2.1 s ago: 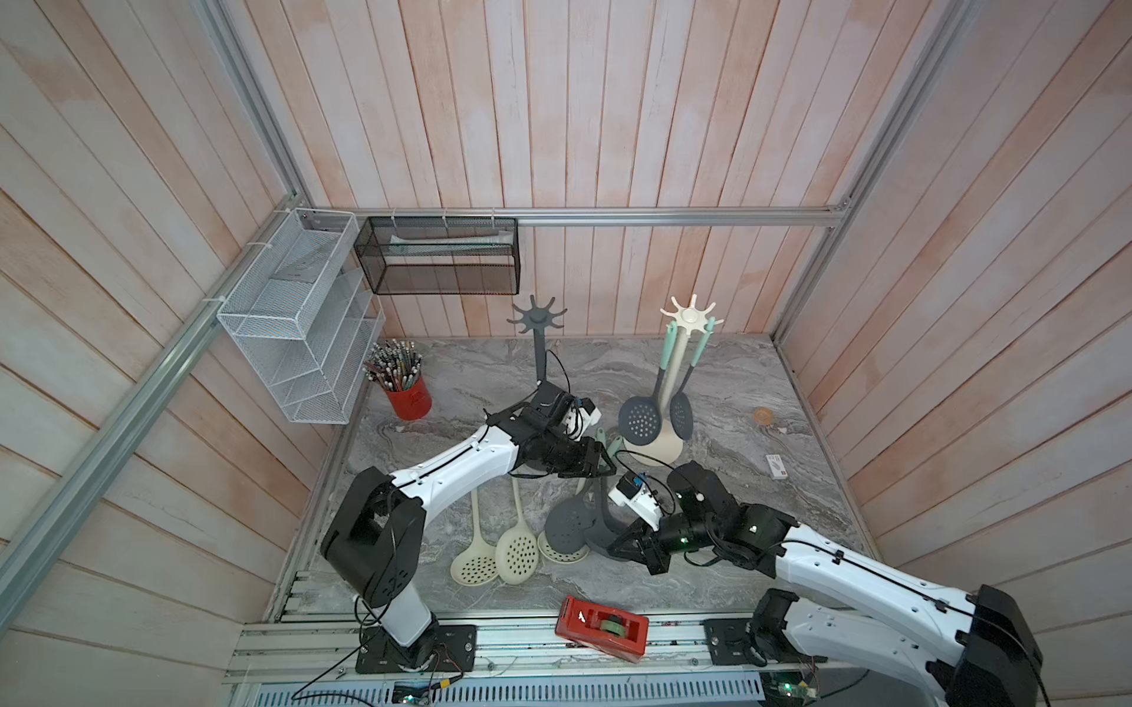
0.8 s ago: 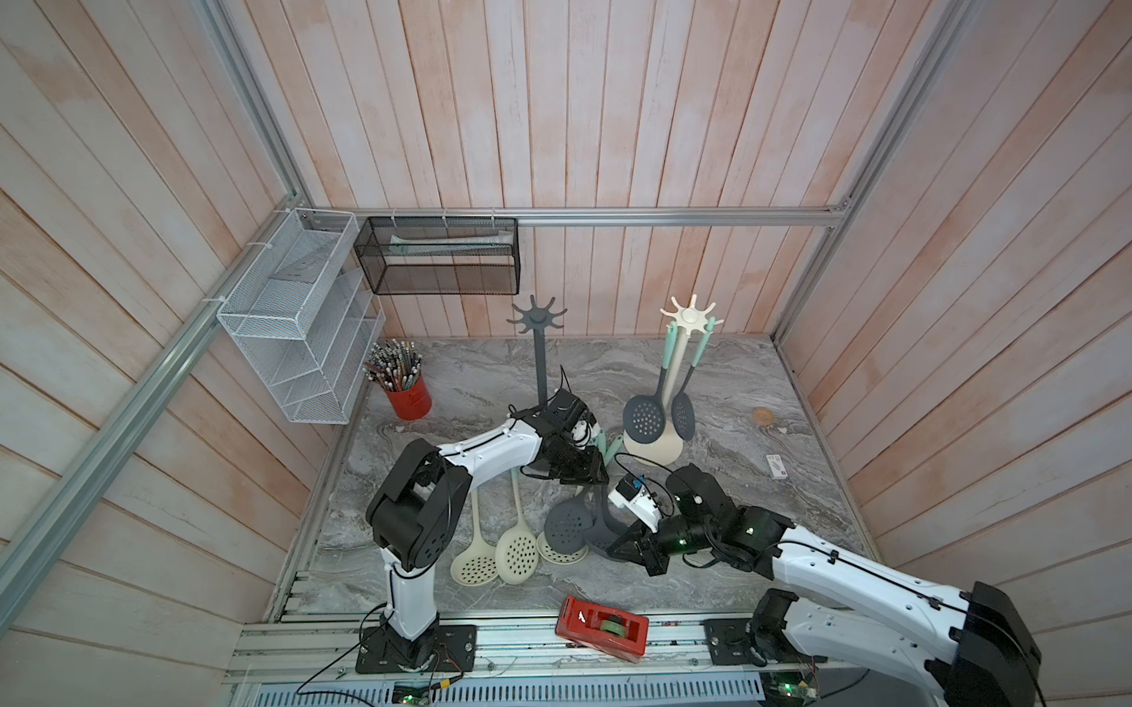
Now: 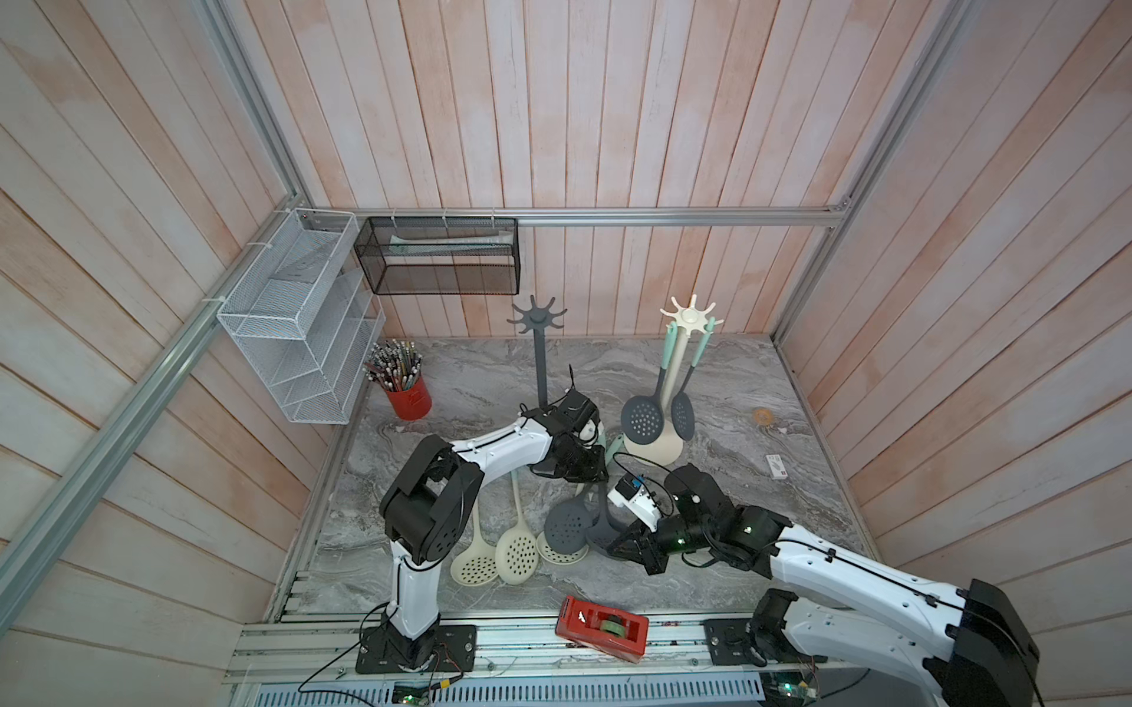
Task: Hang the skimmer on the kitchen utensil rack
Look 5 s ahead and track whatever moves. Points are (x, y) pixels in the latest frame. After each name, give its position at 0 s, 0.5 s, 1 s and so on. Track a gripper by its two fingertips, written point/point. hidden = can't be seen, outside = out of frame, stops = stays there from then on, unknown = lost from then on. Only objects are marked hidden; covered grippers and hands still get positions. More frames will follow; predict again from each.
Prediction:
grey skimmer with mint handle: (603, 500) (603, 500) (603, 500) (580, 489) (582, 476) (592, 463) (601, 449) (608, 433) (625, 432) (646, 427) (668, 423)
robot's left gripper: (597, 481)/(607, 481) (600, 483)/(606, 483) (601, 484)/(605, 484) (600, 475)/(602, 475) (594, 457)/(595, 457) (599, 428)/(601, 428) (612, 423)/(613, 423) (615, 404)/(616, 404) (644, 408)/(645, 409) (677, 410)/(678, 411) (692, 419)/(693, 420)
robot's right gripper: (608, 550)/(608, 550) (620, 525)/(621, 524) (637, 497)/(639, 495) (642, 489)/(643, 487) (644, 489)/(645, 488) (655, 477)/(657, 475) (662, 463)/(665, 462) (666, 456)/(669, 454) (687, 443)/(691, 442) (705, 435)/(711, 432) (713, 429)/(720, 425)

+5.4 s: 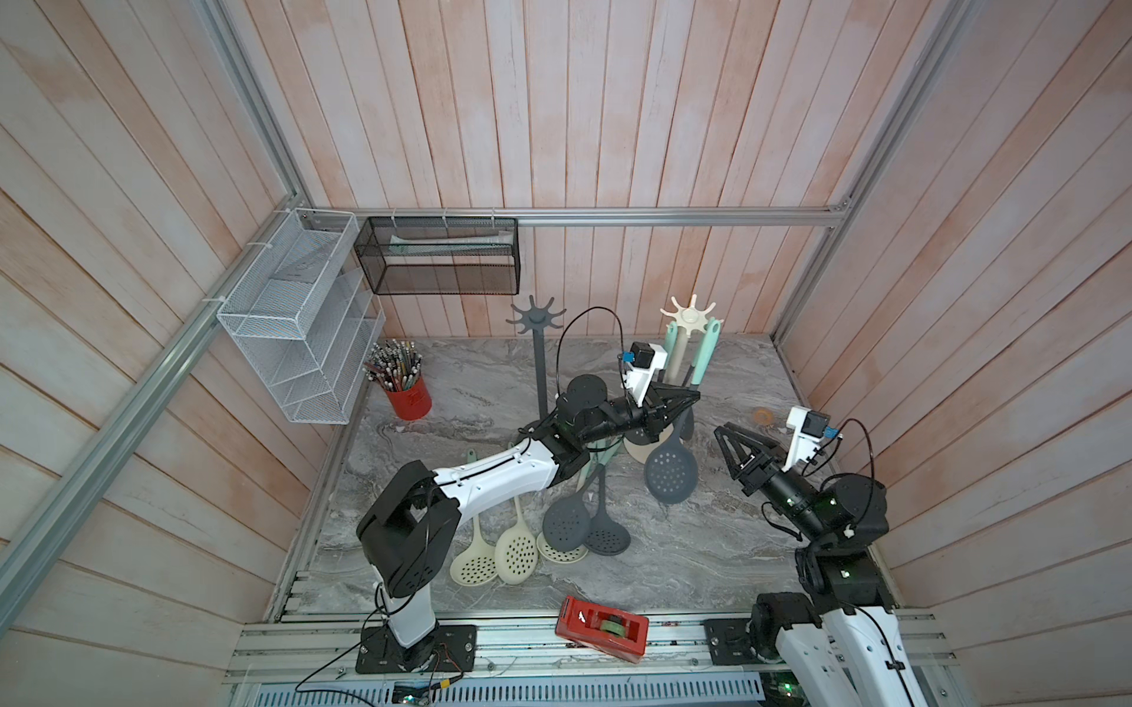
grey skimmer with mint handle: (685, 419) (687, 421) (698, 438) (701, 445) (701, 444) (699, 451) (696, 461) (701, 454) stops
robot's left gripper: (698, 393)/(699, 394) (697, 391)/(698, 392) (715, 419)/(716, 420) (716, 422)/(717, 424) (722, 423)/(724, 425) (705, 423)/(718, 443) (681, 433)/(686, 456) (708, 468)/(712, 480) (715, 458)/(715, 459) (707, 449)/(715, 463) (684, 416)/(700, 442)
robot's right gripper: (718, 428)/(727, 425) (719, 429)/(728, 426) (735, 403)/(748, 401) (727, 396)/(740, 398) (726, 391)/(730, 391) (717, 395)/(721, 394) (707, 407)/(710, 403) (714, 398)/(718, 394) (720, 397)/(725, 393) stops

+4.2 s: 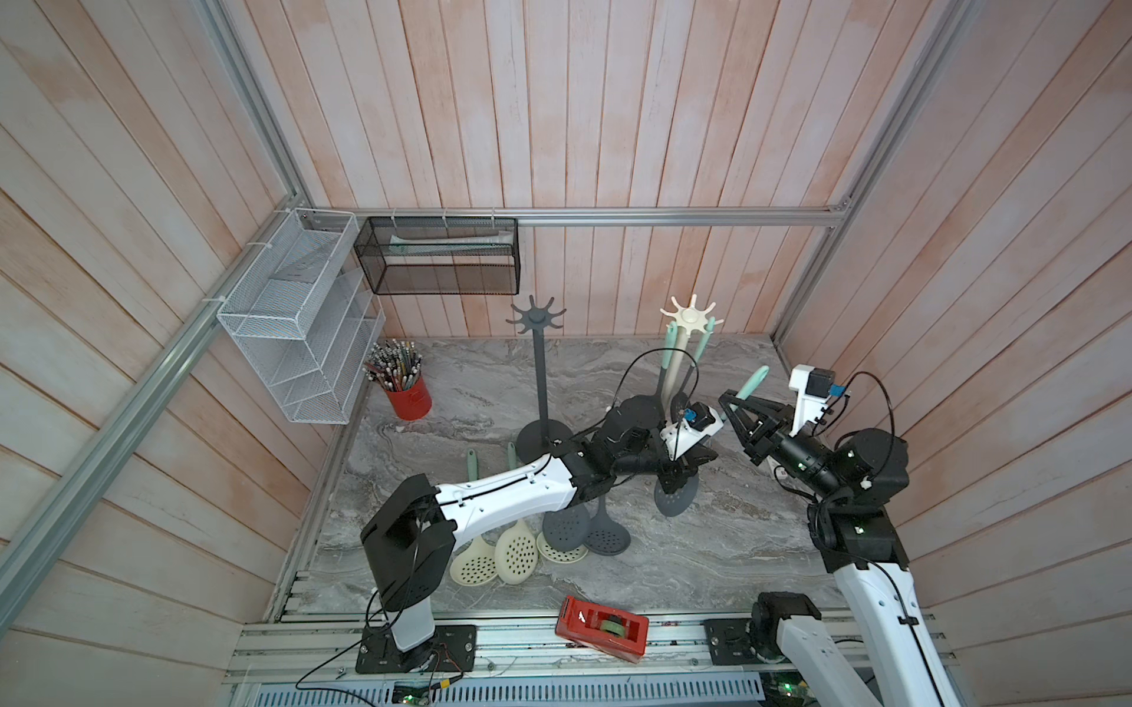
grey skimmer with mint handle: (704, 445) (704, 450) (704, 451) (704, 451) (709, 430) (716, 416) (727, 426) (730, 424) (737, 414) (743, 403) (742, 374)
robot's left gripper: (715, 455)/(716, 456) (695, 439)/(708, 464) (685, 421)/(700, 446) (703, 448)/(707, 456) (705, 438)/(706, 440) (709, 418)/(710, 420) (718, 428)/(719, 430) (717, 431)/(718, 432) (711, 424)/(722, 435) (710, 418)/(729, 440) (651, 392)/(668, 416)
robot's right gripper: (722, 397)/(727, 394) (724, 399)/(729, 397) (724, 402)/(729, 399) (724, 401)/(728, 399) (729, 401)/(747, 398) (747, 409)/(762, 414) (730, 407)/(741, 414) (724, 403)/(729, 406) (728, 404)/(731, 406) (741, 388)/(744, 389) (740, 356)/(744, 355)

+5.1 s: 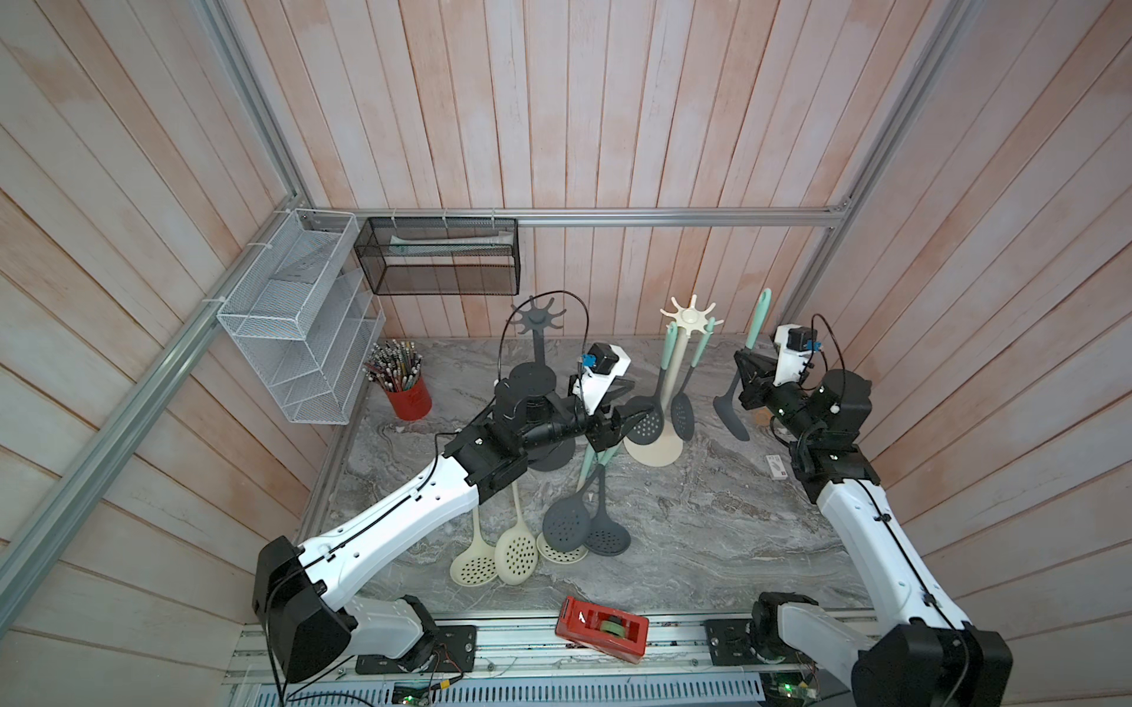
grey skimmer with mint handle: (741, 368) (729, 338) (730, 344) (732, 350) (730, 353) stops
robot's right gripper: (736, 353)/(740, 352) (718, 328)/(721, 326) (711, 341)/(715, 339) stops

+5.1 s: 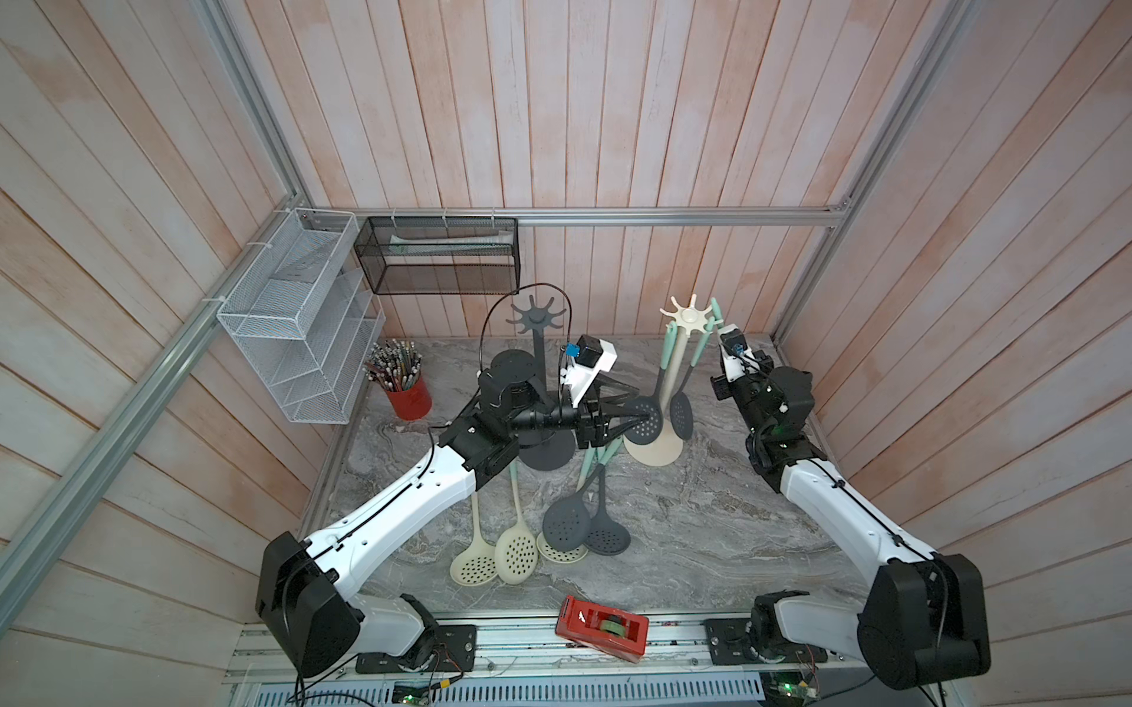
robot's left gripper: (639, 394)/(648, 416) (639, 394)/(648, 416) (640, 392)/(648, 415) (640, 393)/(649, 416) (635, 389)/(644, 410) (602, 408)/(617, 418) (590, 460)/(609, 467) (591, 468)/(610, 476) (587, 469)/(606, 477) (593, 450)/(612, 458) (588, 452)/(607, 459)
robot's right gripper: (719, 342)/(723, 340) (713, 346)/(718, 344) (706, 355)/(718, 350) (700, 360)/(737, 346) (721, 377)/(757, 375) (719, 421)/(745, 429) (717, 434)/(740, 447) (723, 442)/(745, 457) (720, 442)/(742, 456) stops

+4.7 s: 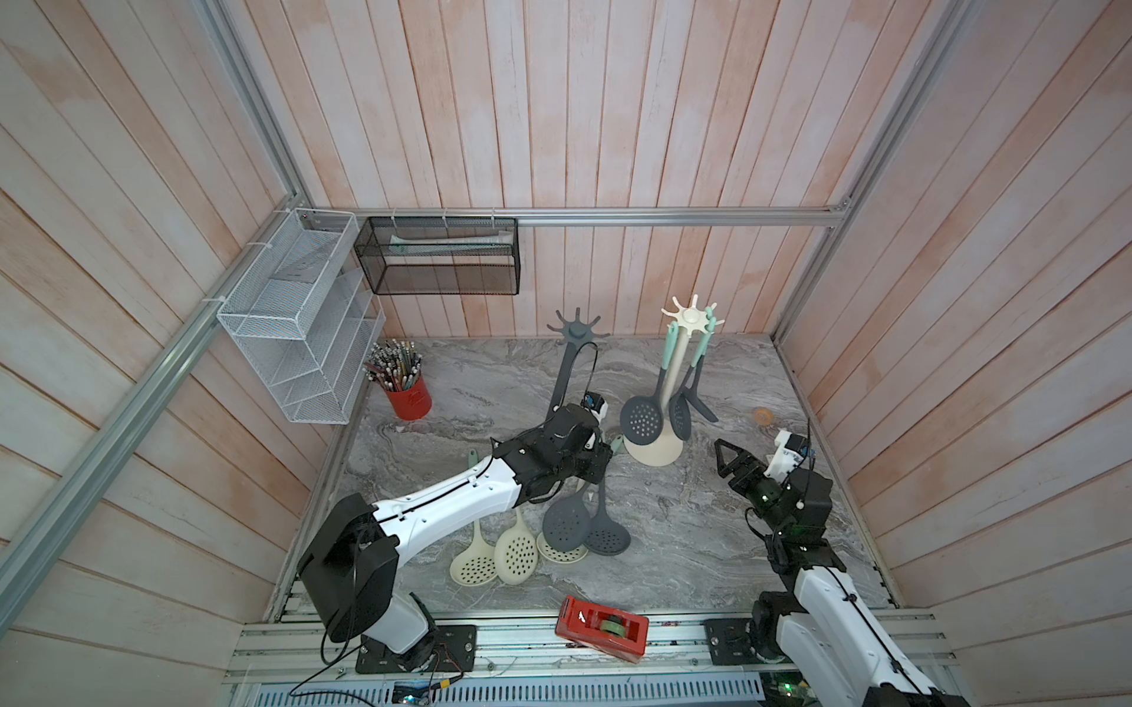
robot's right gripper: (718, 441)/(738, 456) (715, 442)/(734, 457) (716, 437)/(735, 451) (722, 429)/(741, 440) (712, 389)/(727, 380) (628, 344)/(637, 336) (605, 340)/(611, 336) (599, 338)/(601, 336) stops

